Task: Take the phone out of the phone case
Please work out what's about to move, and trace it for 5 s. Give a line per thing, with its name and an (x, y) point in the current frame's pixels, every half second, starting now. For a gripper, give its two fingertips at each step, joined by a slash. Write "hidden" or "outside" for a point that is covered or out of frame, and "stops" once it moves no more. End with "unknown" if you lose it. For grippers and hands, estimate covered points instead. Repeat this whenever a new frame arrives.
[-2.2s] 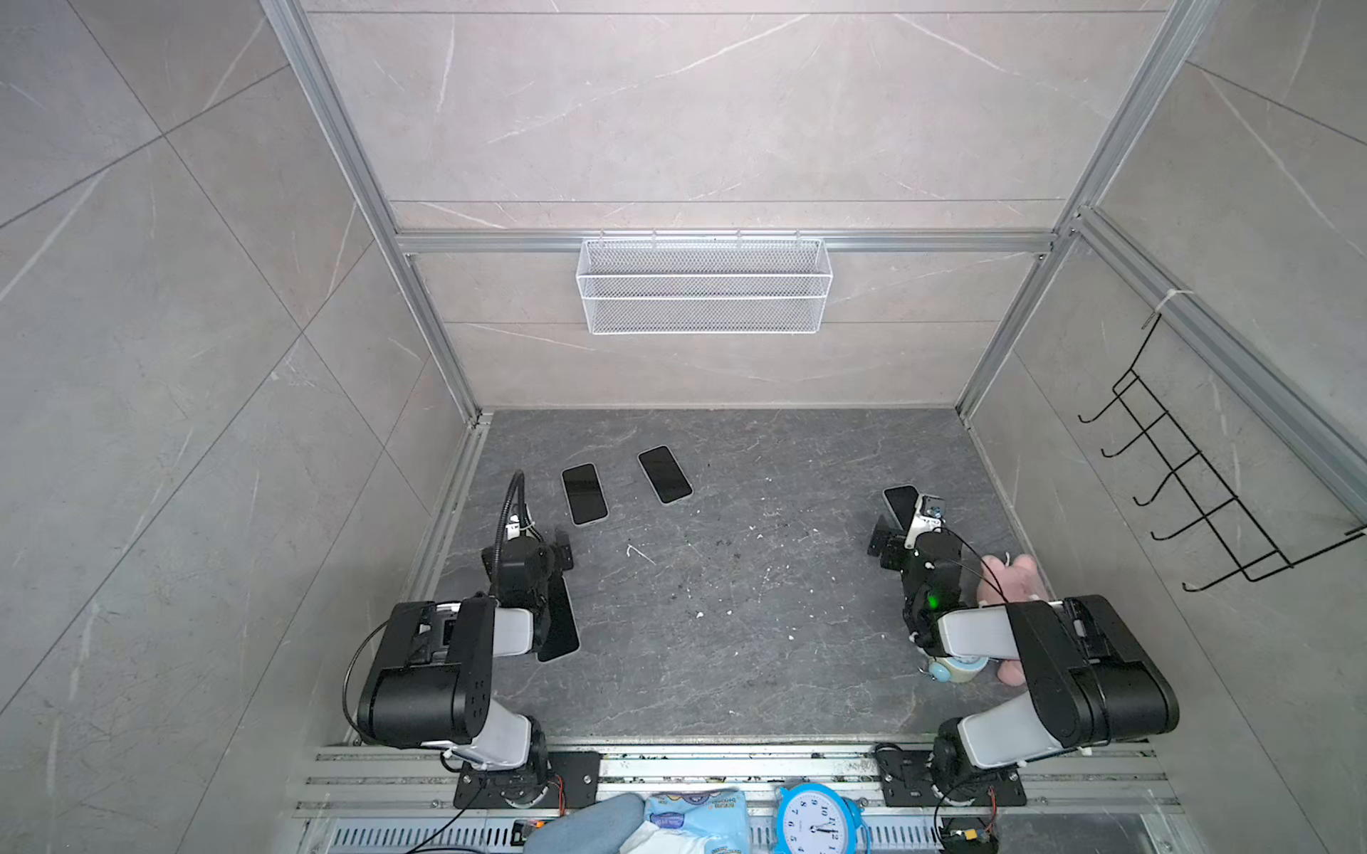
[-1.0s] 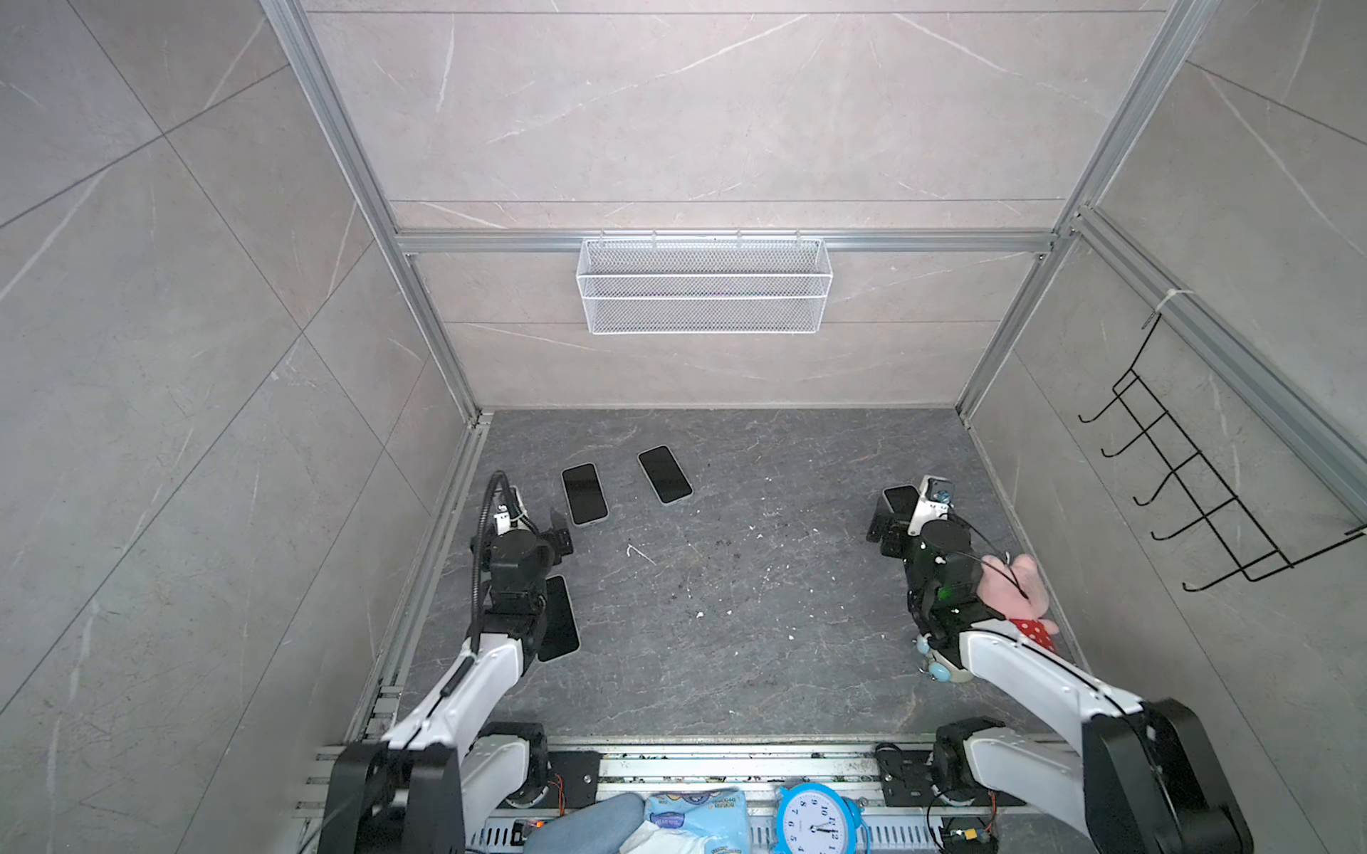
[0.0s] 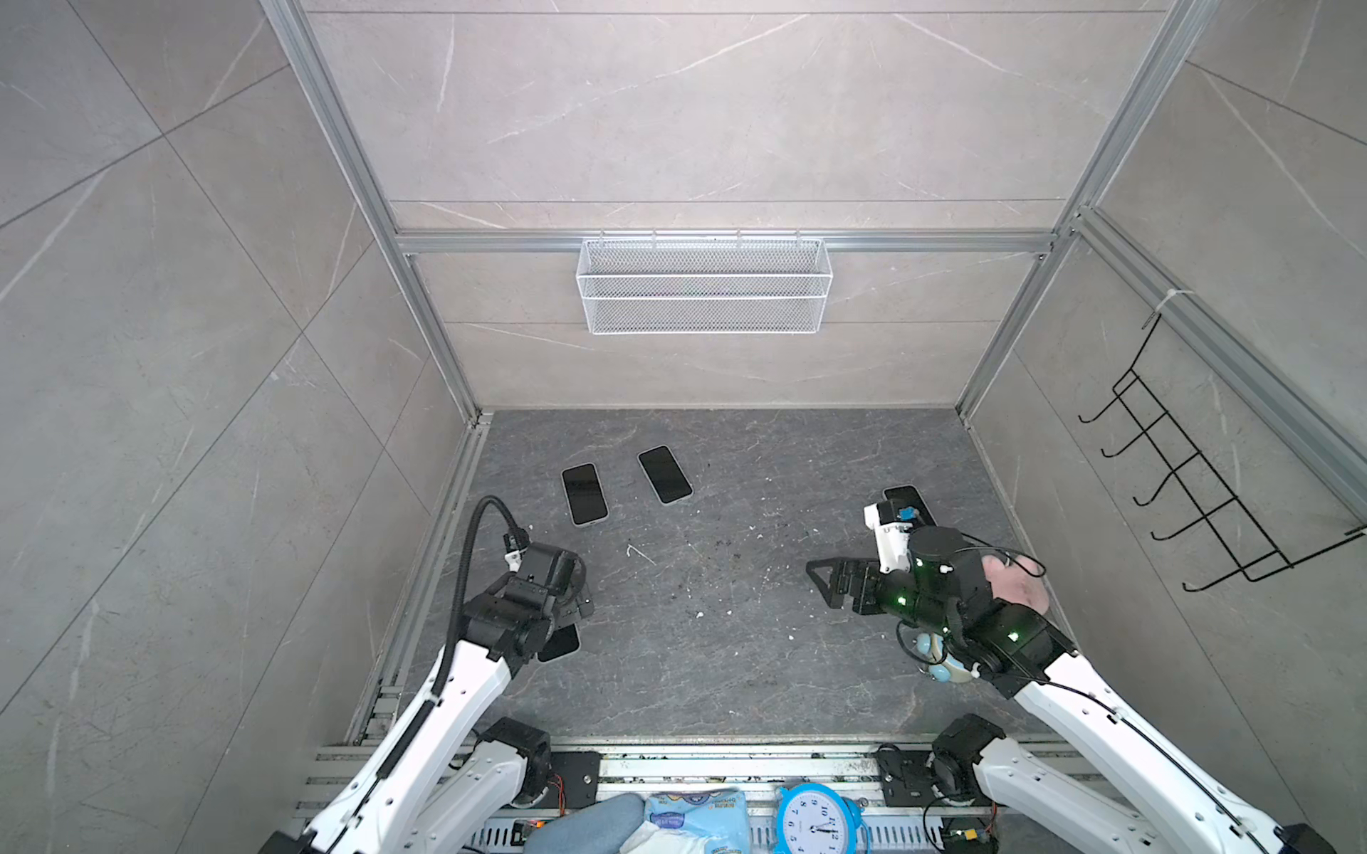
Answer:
black phone in pale case: (553, 617) (553, 617) (553, 617) (553, 617) (560, 612) (590, 605) (625, 599) (641, 603) (663, 584) (698, 560) (728, 541)
robot's left gripper: (516, 615)/(574, 592) (532, 618)/(585, 597) (529, 627)/(577, 598) (533, 622)/(571, 599) (539, 615)/(576, 594) (579, 601)/(613, 582) (614, 598)/(647, 582) (630, 603)/(663, 587) (638, 583)/(674, 567) (658, 557)/(692, 549) (687, 546)/(712, 545)
robot's right gripper: (808, 566)/(852, 566) (763, 609)/(808, 595) (722, 626)/(768, 603) (711, 626)/(759, 600) (706, 624)/(754, 598) (692, 635)/(737, 610) (659, 644)/(696, 628) (645, 633)/(666, 627) (669, 607)/(674, 606) (733, 560)/(736, 560) (743, 560)/(746, 561)

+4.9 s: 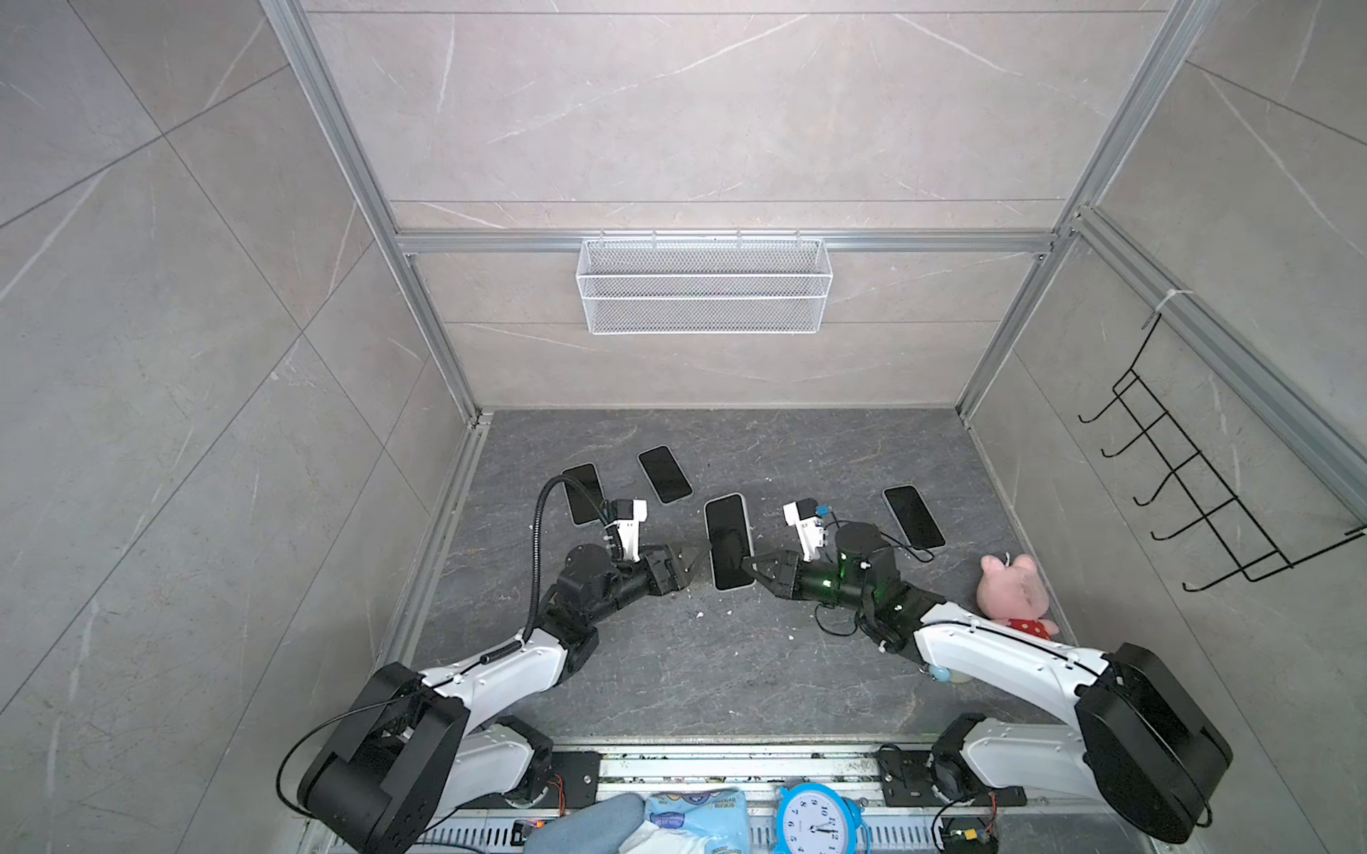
black phone in pale case: (728, 542) (728, 537) (728, 533) (725, 526) (715, 513) (727, 503) (738, 503) (748, 503) stops
robot's left gripper: (682, 548)/(709, 546) (706, 532)/(724, 532) (717, 509)/(723, 511) (719, 511)/(720, 511) (699, 498)/(700, 497) (709, 476)/(712, 475) (724, 484)/(727, 482) (726, 490)/(728, 488) stops
robot's right gripper: (743, 564)/(746, 564) (744, 555)/(746, 555) (745, 555)/(747, 556) (746, 557)/(748, 558) (765, 547)/(774, 546) (778, 566)/(784, 562) (781, 575)/(784, 571) (781, 564)/(782, 563) (773, 558)/(772, 558) stops

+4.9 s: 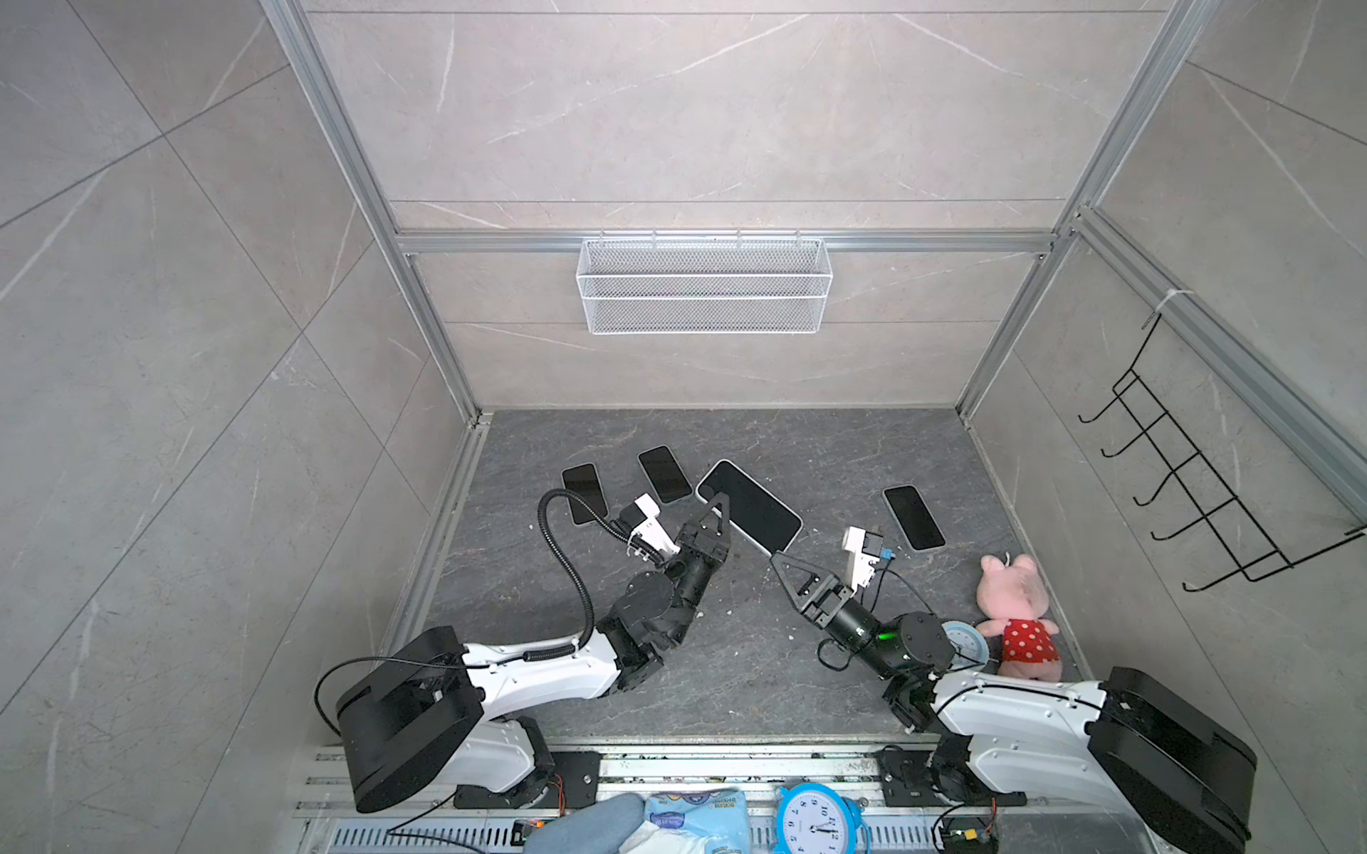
black phone in pale case: (750, 506) (748, 505) (745, 504) (758, 517) (756, 517) (758, 515) (756, 517) (756, 519) (758, 517) (768, 516) (778, 515)
robot's left gripper: (726, 498)/(727, 496) (725, 496)/(726, 494) (721, 497)/(722, 495) (733, 505)/(734, 502) (731, 504)/(732, 501) (733, 502)/(734, 500) (732, 504)/(733, 502) (731, 508)/(732, 506) (732, 508)/(733, 505) (745, 505)/(746, 502) (755, 497)/(757, 494)

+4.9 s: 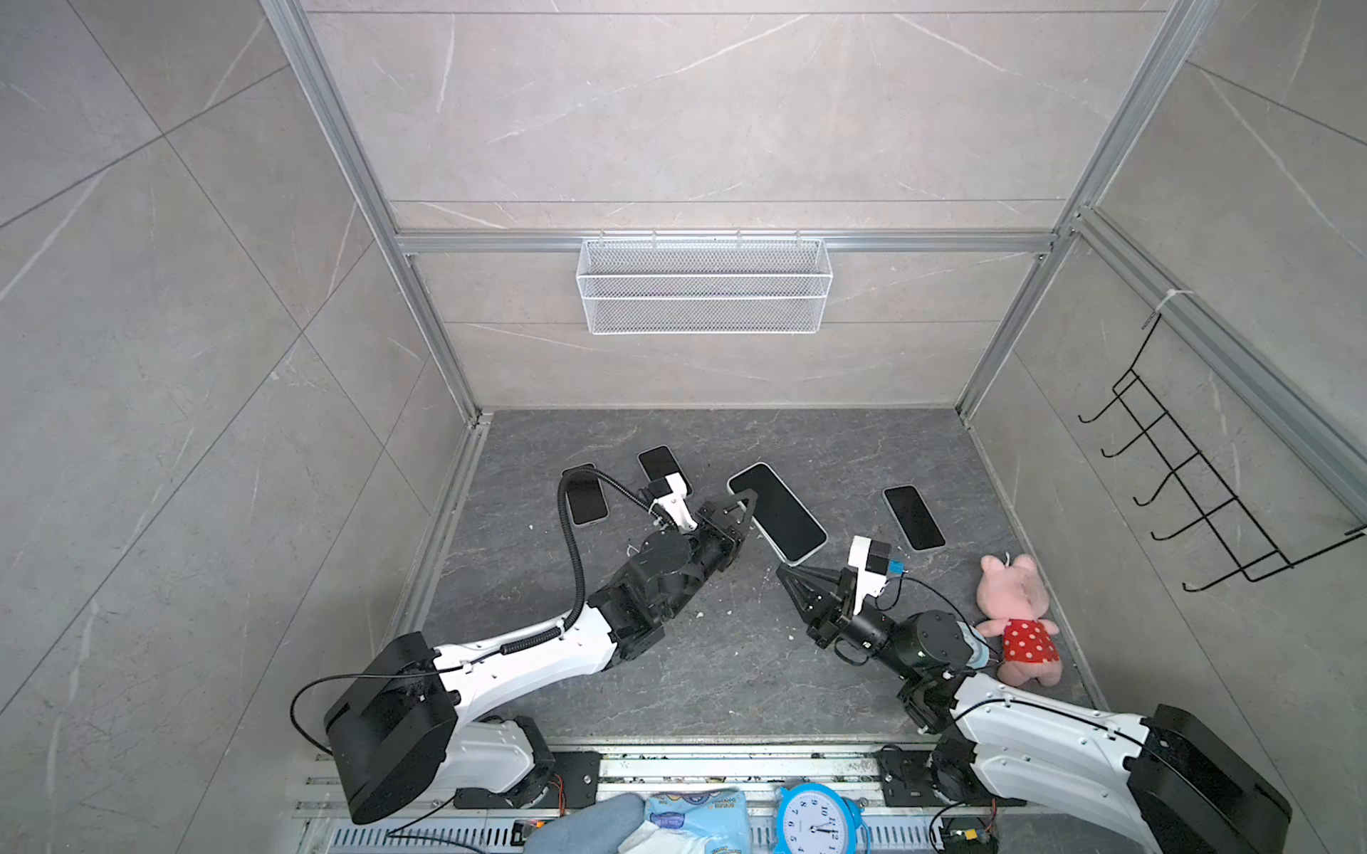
black phone in pale case: (777, 515) (782, 517) (771, 508) (771, 506) (768, 503) (755, 473) (752, 462) stops
robot's left gripper: (755, 498)/(756, 495) (757, 495)/(759, 492) (747, 486)/(748, 483) (753, 480)/(753, 478) (747, 479)/(747, 477) (736, 457)/(735, 456) (726, 441)/(725, 440) stops
robot's right gripper: (778, 569)/(780, 564) (790, 572)/(800, 560) (821, 563)/(834, 553) (799, 530)/(798, 532) (802, 521)/(799, 522) (793, 486)/(790, 487) (802, 456)/(794, 457) (817, 454)/(801, 456) (807, 468)/(798, 472) (807, 477)/(800, 482) (802, 483)/(796, 487)

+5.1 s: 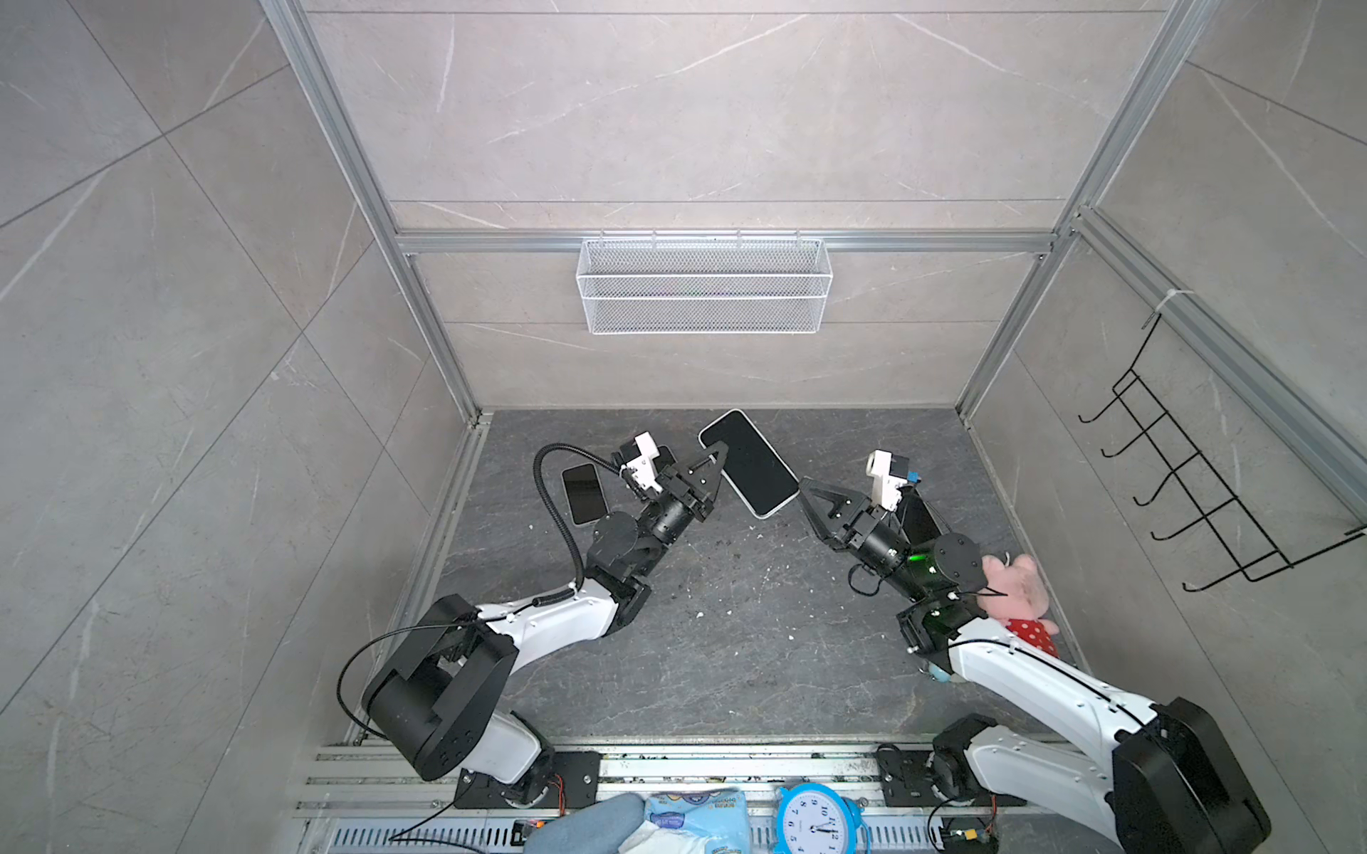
black phone in pale case: (750, 463) (753, 449) (757, 428) (761, 381) (766, 349) (773, 338) (793, 353) (801, 367) stops
robot's left gripper: (726, 447)/(725, 445) (728, 449)/(728, 447) (737, 411)/(736, 409) (739, 371)/(737, 369) (742, 336)/(740, 335) (749, 324)/(747, 323) (781, 340)/(779, 338) (774, 351)/(772, 349) stops
robot's right gripper: (801, 482)/(795, 486) (796, 481)/(794, 483) (809, 443)/(805, 445) (815, 396)/(811, 397) (824, 356)/(818, 358) (831, 343)/(826, 345) (812, 367)/(793, 378) (864, 374)/(836, 386) (854, 394)/(837, 401) (849, 402)/(834, 408) (836, 410)/(825, 414)

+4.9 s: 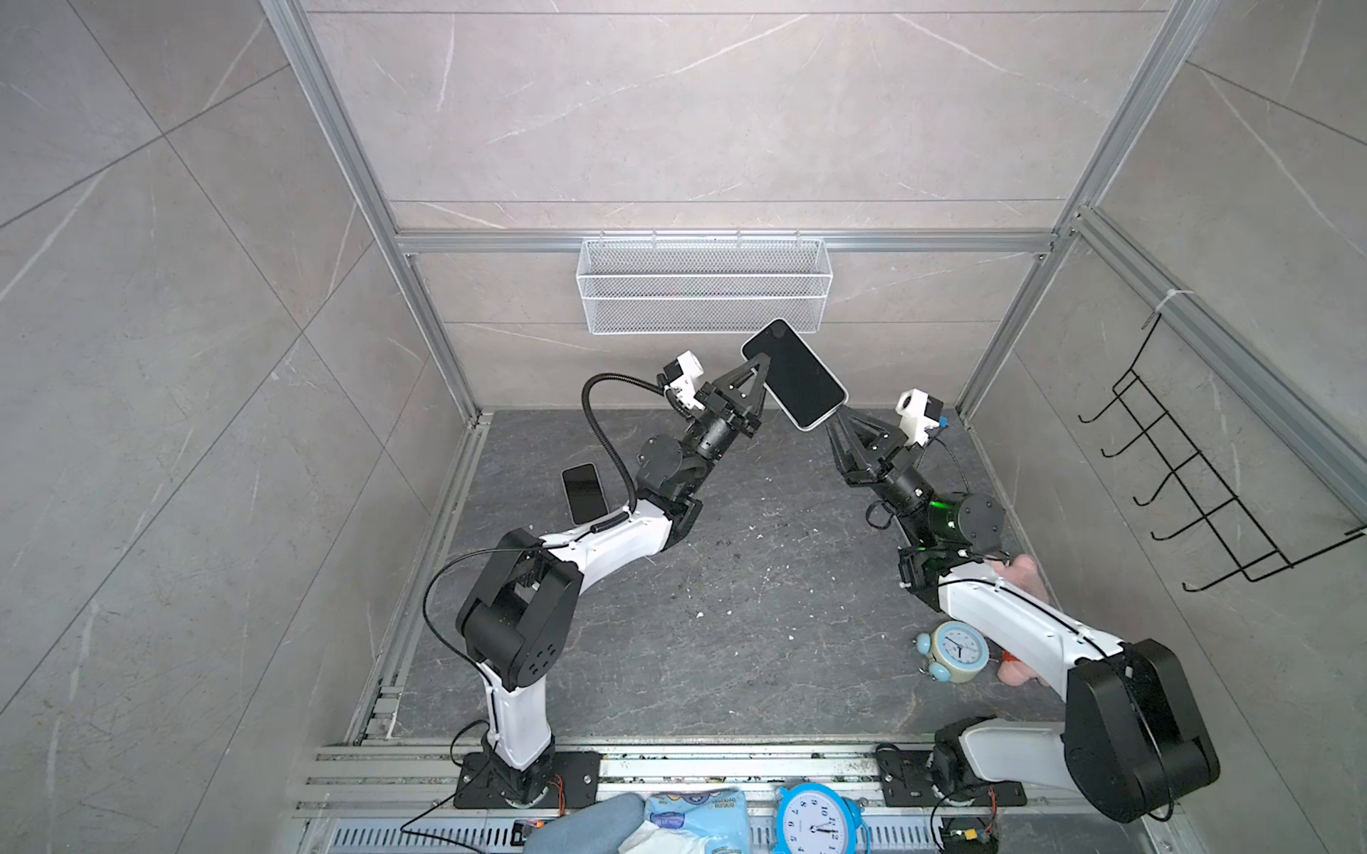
black phone in pale case: (795, 374) (792, 376) (789, 376) (786, 376) (783, 376) (780, 377) (778, 378) (776, 380) (789, 385) (803, 395) (788, 411)
robot's left gripper: (769, 359)/(768, 356) (768, 361)/(767, 359) (767, 361)/(766, 359) (765, 363)/(764, 361) (762, 364)/(761, 361) (760, 364)/(759, 362) (758, 366)/(758, 364) (757, 367)/(757, 365) (759, 368)/(758, 365) (787, 375)/(786, 373) (749, 418)/(748, 416)
robot's right gripper: (839, 409)/(827, 413) (829, 413)/(822, 416) (826, 416)/(822, 418) (820, 417)/(817, 419) (816, 416)/(813, 418) (812, 416)/(810, 419) (809, 418)/(808, 421) (807, 420)/(806, 423) (802, 424)/(801, 429) (786, 454)/(787, 466) (820, 462)/(817, 475)

